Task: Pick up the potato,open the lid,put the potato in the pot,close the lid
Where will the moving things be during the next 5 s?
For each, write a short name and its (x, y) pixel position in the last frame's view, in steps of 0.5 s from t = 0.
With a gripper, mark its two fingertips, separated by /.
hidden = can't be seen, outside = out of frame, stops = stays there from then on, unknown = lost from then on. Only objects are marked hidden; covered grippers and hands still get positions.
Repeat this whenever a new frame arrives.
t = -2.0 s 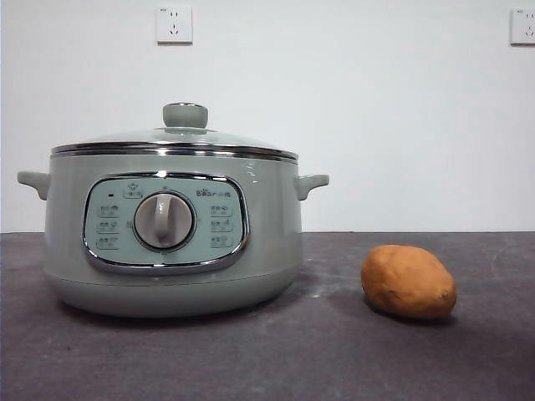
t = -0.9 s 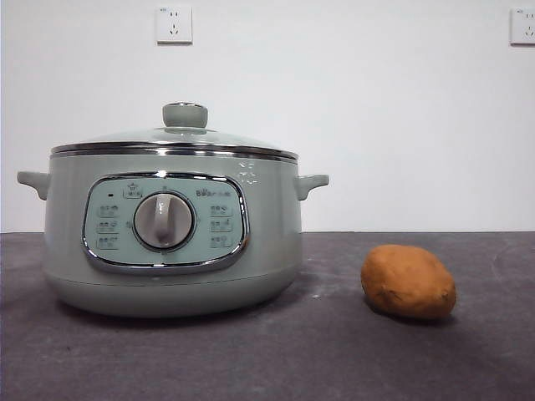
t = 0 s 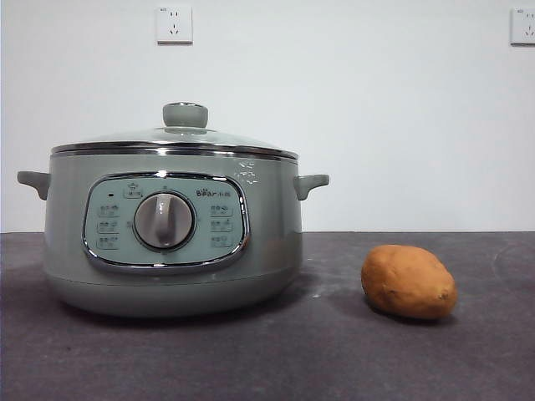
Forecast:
orange-brown potato: (409, 282) (409, 282) (409, 282) (409, 282) (423, 256) (465, 148) (485, 99) (485, 98) (435, 75) (293, 75) (199, 116)
glass pot lid with knob: (176, 138) (176, 138) (176, 138) (176, 138) (176, 138) (176, 138) (176, 138) (175, 131) (175, 119) hidden hidden
left gripper: outside outside outside outside outside (155, 83)/(204, 64) (161, 104)/(205, 96) (166, 106)/(205, 105) (166, 90)/(205, 89) outside outside
right gripper: outside (521, 29)/(533, 56) (395, 121)/(481, 147) (366, 259)/(450, 255) (375, 262)/(454, 247) (413, 153)/(495, 131) (431, 105)/(516, 79) (431, 104)/(516, 79) (386, 74)/(469, 66) (253, 68)/(327, 80) (155, 160)/(220, 167)

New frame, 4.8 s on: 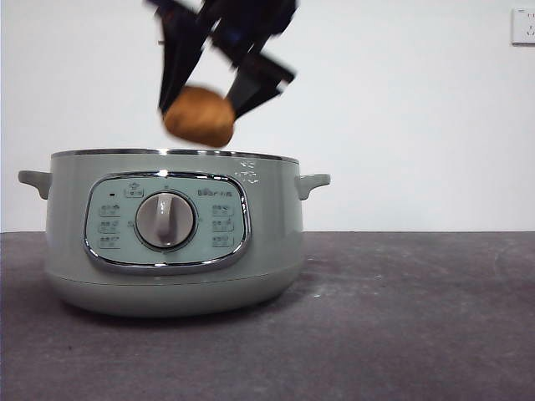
glass pot lid with knob: hidden hidden hidden hidden hidden (180, 114) (178, 136) (174, 138) stops
left gripper: outside outside outside outside outside (171, 86)/(209, 85) (168, 114)/(208, 113) (159, 104)/(206, 98) (151, 86)/(209, 73) (78, 13)/(78, 8) (75, 22)/(77, 17)
right gripper: (162, 114)/(227, 119) (147, 214)/(212, 222) (146, 204)/(221, 216) (253, 4)/(314, 11) outside outside outside outside outside (443, 25)/(447, 30) (444, 45)/(450, 51)

